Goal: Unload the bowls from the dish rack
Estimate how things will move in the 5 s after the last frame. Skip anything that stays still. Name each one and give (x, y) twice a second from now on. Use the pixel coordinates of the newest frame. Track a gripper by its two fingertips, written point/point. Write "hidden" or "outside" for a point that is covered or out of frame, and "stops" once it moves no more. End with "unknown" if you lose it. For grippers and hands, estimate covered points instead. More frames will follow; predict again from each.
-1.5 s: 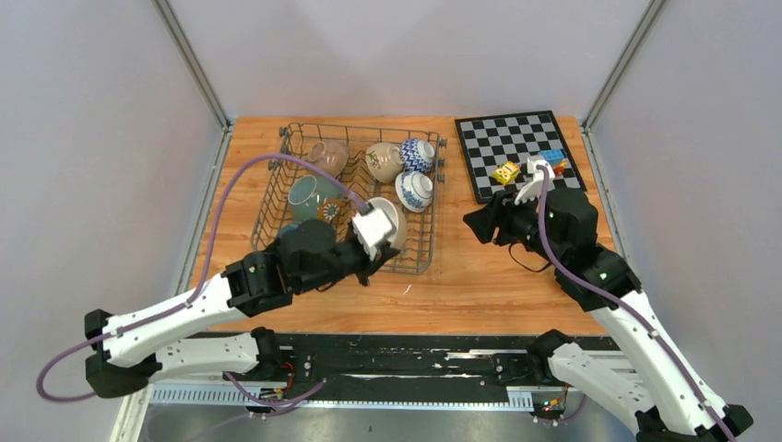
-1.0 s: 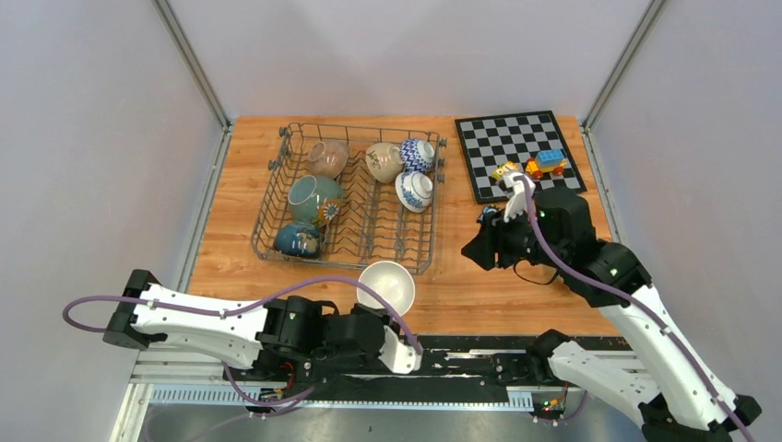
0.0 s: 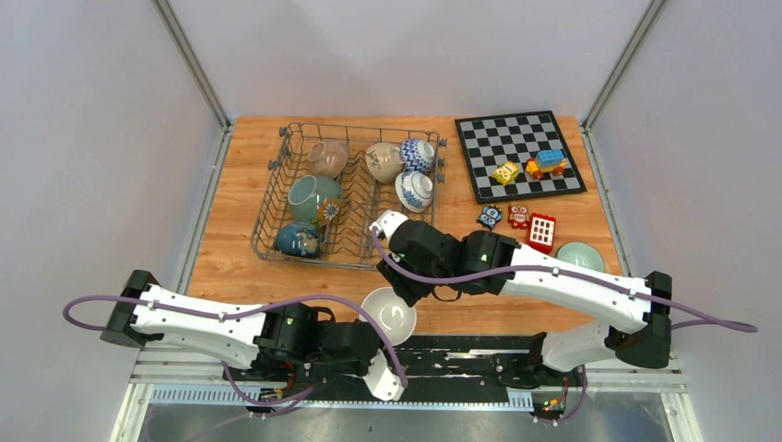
white bowl: (387, 316) (388, 316) (389, 315) (402, 305) (423, 283) (425, 272) (419, 268) (413, 264) (410, 264) (408, 263) (405, 267)
robot's left gripper: (382, 339)/(381, 340) (382, 340)/(382, 340) (383, 341)/(383, 342) (388, 301)/(387, 343) (372, 264)/(401, 293) (390, 253)/(417, 254) (384, 251)/(400, 251) (388, 256)/(397, 256) (386, 258)/(398, 259) (389, 257)/(392, 258) (387, 258)/(390, 259)
robot's right gripper: (396, 292)/(411, 275) (400, 301)/(411, 289) (404, 300)/(405, 299) (417, 289)/(418, 288) (454, 268)/(455, 267) (447, 262)/(449, 262) (441, 261)/(443, 261) (435, 257)/(436, 257) (431, 257)/(432, 256) (430, 257)/(431, 257) (407, 261)/(429, 254)

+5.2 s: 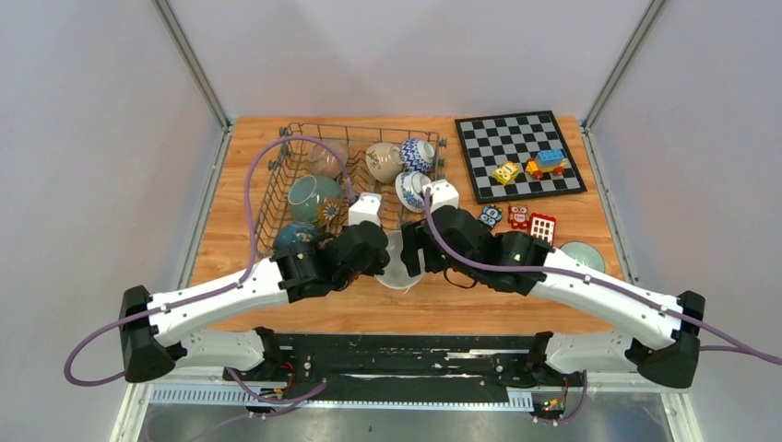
white bowl: (398, 260) (316, 205) (244, 160) (241, 162) (245, 171) (246, 178) stops
robot's left gripper: (380, 250)/(383, 251) (281, 176)/(284, 174) (228, 181)/(230, 178) (230, 181)/(231, 179) (235, 192)/(236, 190) (236, 198)/(238, 195) (235, 207)/(242, 193) (224, 204)/(238, 176) (274, 163)/(305, 144) (353, 166)/(382, 162) (360, 163)/(387, 155)
robot's right gripper: (403, 255)/(432, 245) (438, 267)/(464, 254) (438, 278)/(462, 265) (442, 271)/(467, 258) (441, 271)/(465, 258) (441, 270)/(466, 257) (444, 267)/(470, 255) (447, 266)/(472, 253) (424, 231)/(451, 218) (425, 183)/(447, 184) (398, 166)/(416, 166)

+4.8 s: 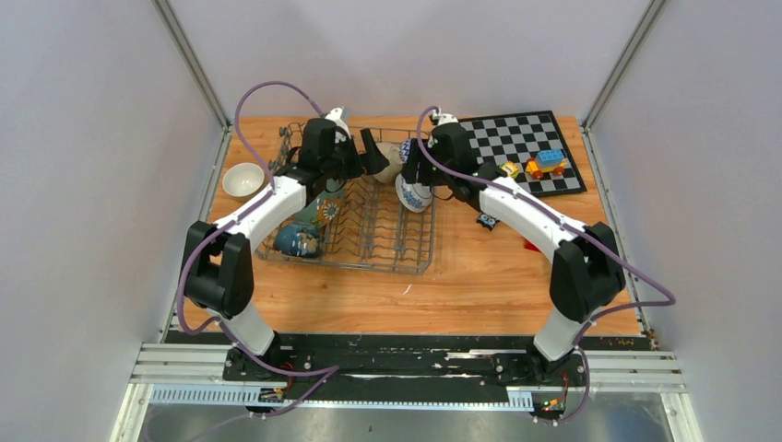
robot's left gripper: (361, 168)/(388, 162) (361, 168)/(385, 158) (364, 169)/(387, 159) (387, 180)/(409, 173) (394, 199)/(414, 192) (401, 200)/(416, 194) (404, 194)/(416, 190) (412, 189)/(421, 185) (417, 188)/(423, 185) stops
robot's right gripper: (403, 172)/(423, 172) (401, 158)/(415, 160) (397, 159)/(411, 162) (413, 162)/(430, 165) (416, 177)/(433, 179) (416, 177)/(431, 180) (415, 177)/(427, 179) (418, 176)/(430, 178) stops

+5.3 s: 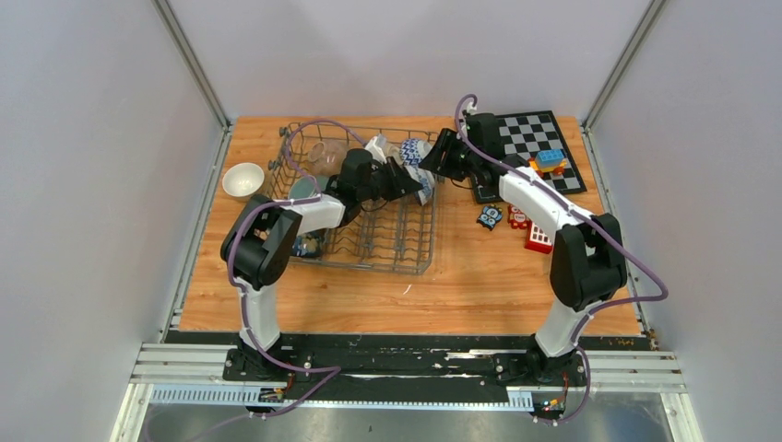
robot's left gripper: (422, 188)/(423, 187) (420, 192)/(420, 192) (417, 193)/(421, 192) (419, 192)/(425, 191) (419, 195)/(426, 194) (420, 193)/(427, 193) (428, 194)/(430, 195) (428, 193)/(429, 193) (424, 188)/(425, 188) (418, 177)/(419, 177) (417, 171)/(417, 170)
robot's right gripper: (420, 165)/(435, 170) (425, 171)/(440, 176) (423, 185)/(434, 189) (421, 185)/(430, 189) (429, 180)/(442, 186) (441, 191)/(454, 198) (444, 200)/(455, 206) stops

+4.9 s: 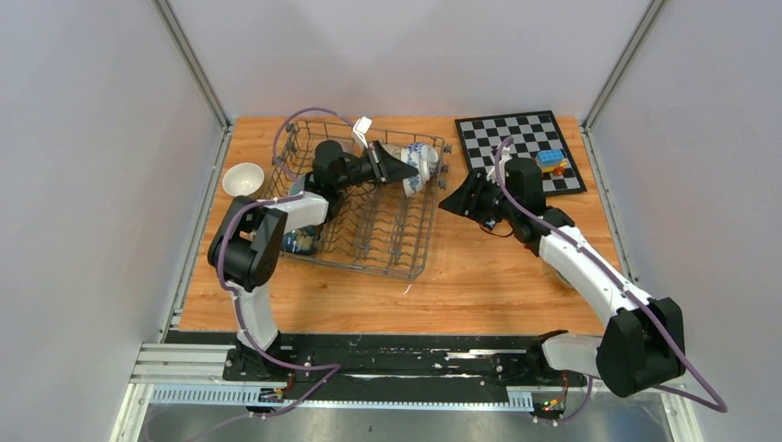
blue and white floral bowl: (415, 175) (426, 187) (408, 242) (399, 288) (396, 303) (396, 305) (397, 305) (415, 296) (475, 280) (493, 272) (498, 269)
robot's left gripper: (418, 172)/(418, 171) (431, 191)/(431, 192) (413, 266)/(413, 267) (394, 309)/(393, 310) (384, 319)/(384, 320) (385, 320)/(384, 322) (386, 321)/(385, 323) (394, 287)/(384, 322) (377, 266)/(391, 300) (382, 274)/(410, 303) (374, 275)/(404, 303)
robot's right gripper: (441, 204)/(452, 208) (462, 204)/(480, 206) (485, 219)/(507, 215) (433, 257)/(451, 245) (412, 288)/(428, 275) (410, 292)/(420, 282) (413, 290)/(415, 289) (431, 277)/(432, 276) (510, 269)/(512, 269) (515, 284)/(516, 284) (518, 281)/(519, 281)

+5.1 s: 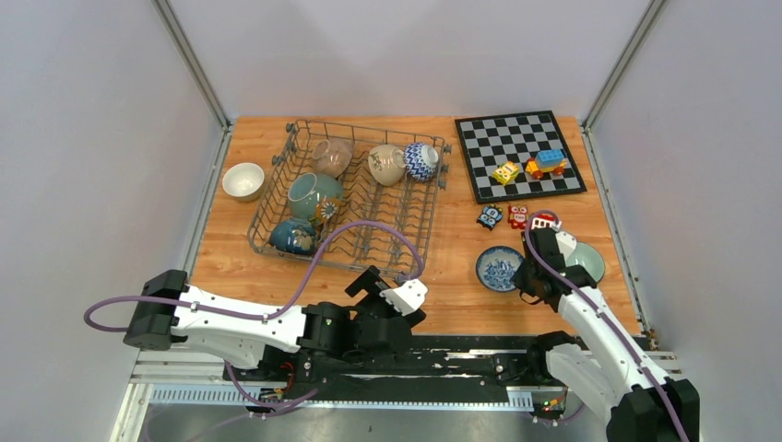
robot's left gripper: (374, 275)/(404, 302) (375, 276)/(405, 303) (376, 276)/(405, 303) (371, 232)/(406, 259) (368, 185)/(402, 193) (357, 178)/(384, 169) (332, 204)/(363, 197) (373, 180)/(399, 170) (364, 163)/(386, 151) (366, 170)/(386, 158) (369, 169)/(385, 158)
robot's right gripper: (520, 281)/(521, 281) (519, 281)/(524, 284) (510, 274)/(529, 286) (504, 221)/(524, 227) (435, 216)/(455, 215) (408, 200)/(426, 199) (411, 217)/(427, 218) (437, 176)/(453, 182) (416, 159)/(428, 163) (405, 151)/(415, 156) (402, 151)/(411, 156)

